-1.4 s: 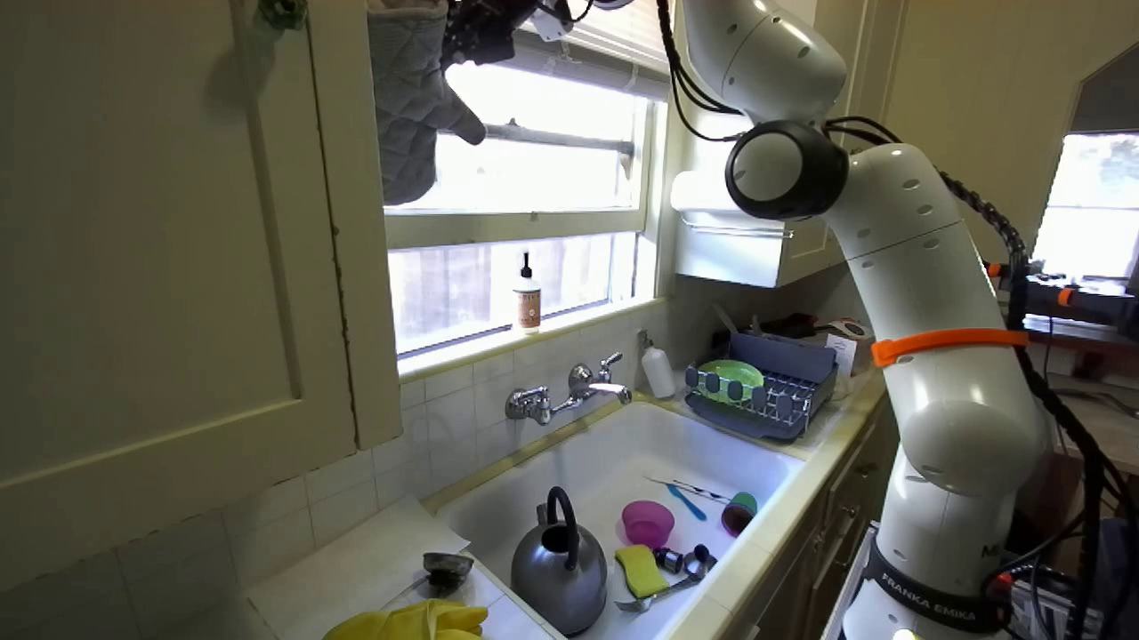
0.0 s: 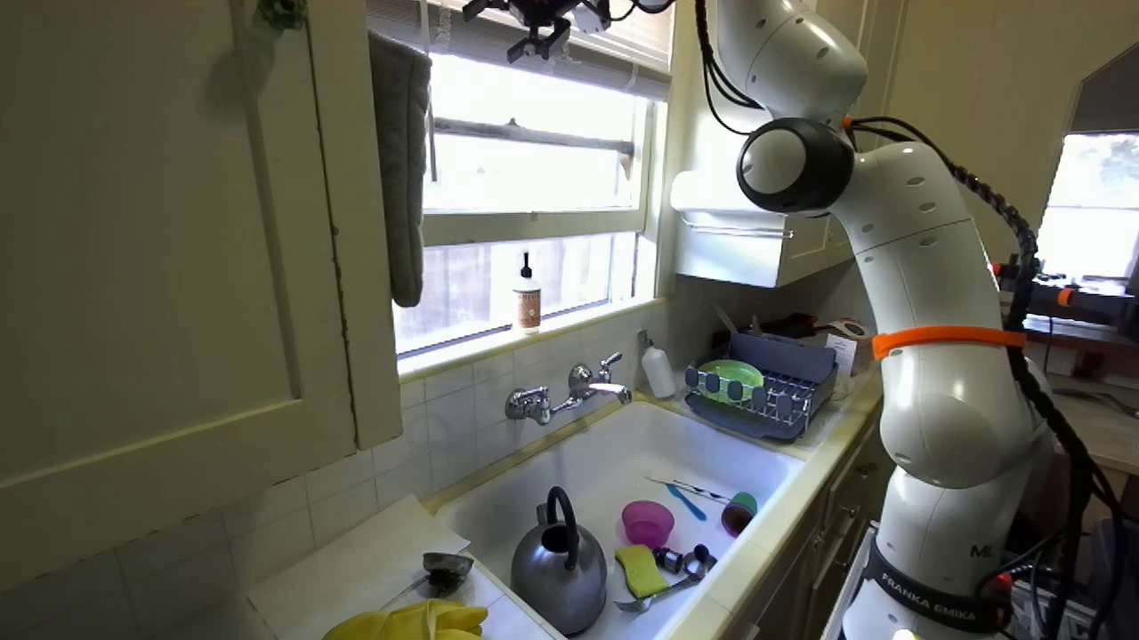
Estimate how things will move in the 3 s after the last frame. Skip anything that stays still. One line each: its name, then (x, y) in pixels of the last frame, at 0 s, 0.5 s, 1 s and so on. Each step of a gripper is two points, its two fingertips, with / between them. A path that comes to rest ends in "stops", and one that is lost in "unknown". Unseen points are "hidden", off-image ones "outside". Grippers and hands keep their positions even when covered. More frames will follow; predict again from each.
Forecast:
gripper: (506, 61)/(465, 21) (540, 57)/(497, 17) (579, 65)/(534, 20) (578, 78)/(538, 25) (580, 92)/(544, 38) (586, 113)/(551, 62) (586, 136)/(551, 92)

